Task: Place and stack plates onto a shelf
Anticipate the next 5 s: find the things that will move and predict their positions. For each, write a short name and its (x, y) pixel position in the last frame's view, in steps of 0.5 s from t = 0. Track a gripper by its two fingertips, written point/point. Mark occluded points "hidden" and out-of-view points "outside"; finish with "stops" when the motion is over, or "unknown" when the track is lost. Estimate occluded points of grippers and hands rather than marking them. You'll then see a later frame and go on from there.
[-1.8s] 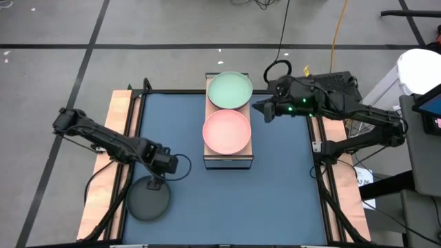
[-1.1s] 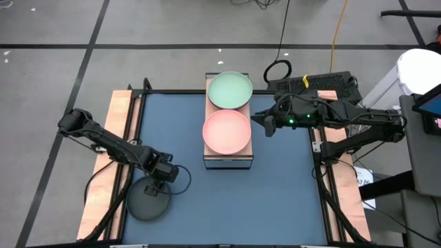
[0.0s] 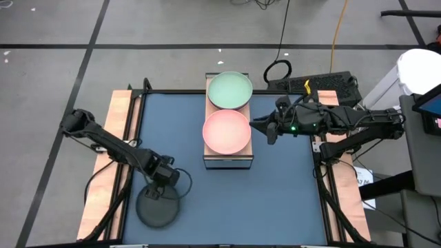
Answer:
dark gray plate: (158, 206) (172, 205) (207, 173) (226, 139) (233, 126) (231, 128) (228, 130) stops
robot's left gripper: (166, 183)/(166, 183) (176, 179)/(176, 180) (196, 152)/(196, 152) (207, 124)/(207, 124) (211, 122)/(211, 122) (203, 125)/(204, 125) (204, 125)/(207, 126) (199, 123)/(205, 126) (199, 135)/(200, 141) (204, 155)/(204, 155) (191, 159)/(191, 159)
robot's right gripper: (251, 123)/(253, 120) (252, 140)/(253, 136) (259, 141)/(259, 140) (274, 136)/(274, 136) (279, 138)/(279, 138) (278, 141)/(278, 141) (278, 146)/(278, 146) (274, 151)/(274, 151) (273, 154)/(273, 154) (272, 150)/(272, 150) (269, 154)/(269, 154)

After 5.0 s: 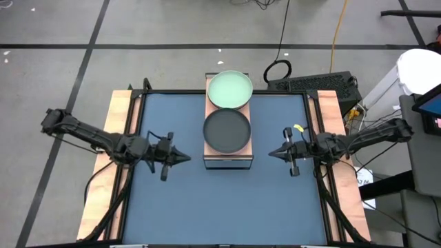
robot's left gripper: (191, 159)/(191, 159) (184, 159)/(184, 159) (178, 156)/(178, 156) (170, 152)/(170, 152) (171, 153)/(171, 153) (172, 152)/(172, 152) (172, 150)/(172, 150) (171, 155)/(171, 155) (171, 151)/(171, 151) stops
robot's right gripper: (269, 154)/(269, 154) (270, 157)/(270, 157) (272, 157)/(272, 157) (274, 157)/(274, 157) (277, 158)/(277, 158) stops

